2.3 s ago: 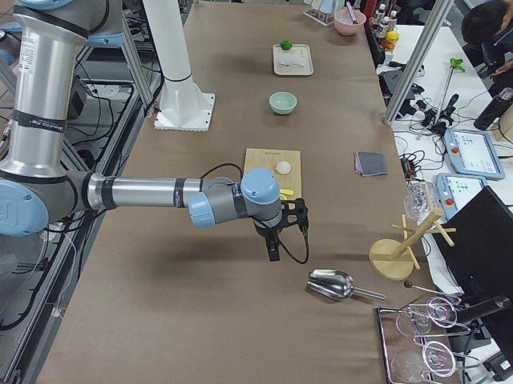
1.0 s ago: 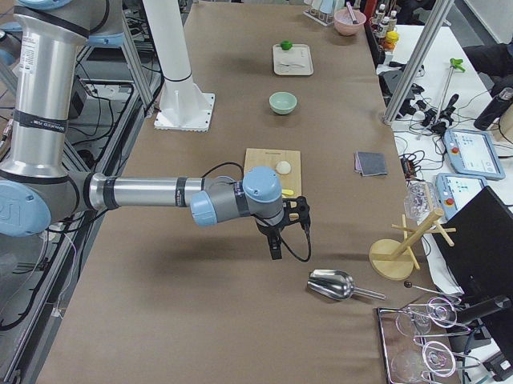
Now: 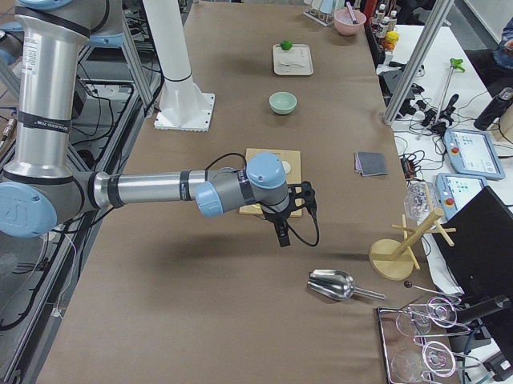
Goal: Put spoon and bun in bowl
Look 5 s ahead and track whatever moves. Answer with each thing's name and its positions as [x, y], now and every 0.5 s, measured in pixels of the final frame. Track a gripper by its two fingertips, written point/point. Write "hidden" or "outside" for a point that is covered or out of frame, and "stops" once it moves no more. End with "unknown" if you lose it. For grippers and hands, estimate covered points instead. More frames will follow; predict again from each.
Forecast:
white spoon: [292, 64] [292, 64] [292, 64] [292, 64] [292, 64] [292, 64] [292, 64] [292, 64] [289, 80] [289, 92] [290, 98]
robot's left gripper: outside outside/[291, 3] [297, 23]/[295, 29] [298, 49]/[296, 57] [294, 58]/[292, 64] [292, 62]/[291, 66] [292, 65]/[292, 66] [295, 66]/[294, 66] [291, 81]/[291, 81] [292, 93]/[291, 94] [293, 89]/[291, 95]
robot's right gripper: [280, 215]/[285, 241] [282, 205]/[288, 231] [288, 183]/[292, 207] [296, 166]/[299, 188] [297, 158]/[300, 179] [296, 156]/[299, 177] [295, 157]/[298, 178] [293, 155]/[295, 174] [288, 153]/[291, 171] stops

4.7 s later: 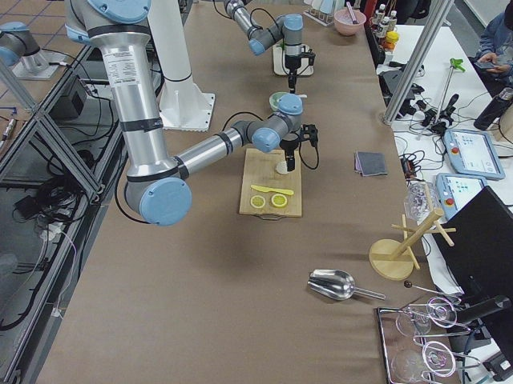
round white bun: [283, 167] [283, 167] [284, 164] [284, 157] [284, 132] [283, 107] hidden hidden hidden hidden hidden
robot's left gripper: [292, 93]/[291, 96] [294, 87]/[291, 94] [295, 86]/[292, 93] [301, 75]/[299, 81] [307, 39]/[305, 42] [306, 24]/[303, 27] [306, 23]/[302, 26] [305, 23]/[302, 26] [307, 16]/[303, 20] outside/[302, 1] outside
robot's right gripper: [287, 153]/[290, 170] [285, 157]/[288, 174] [284, 162]/[286, 171] [287, 154]/[288, 157] [291, 124]/[291, 127] [289, 97]/[289, 99] [286, 90]/[286, 92] [287, 90]/[286, 103] [295, 127]/[296, 145] [303, 173]/[308, 194] [301, 217]/[309, 241]

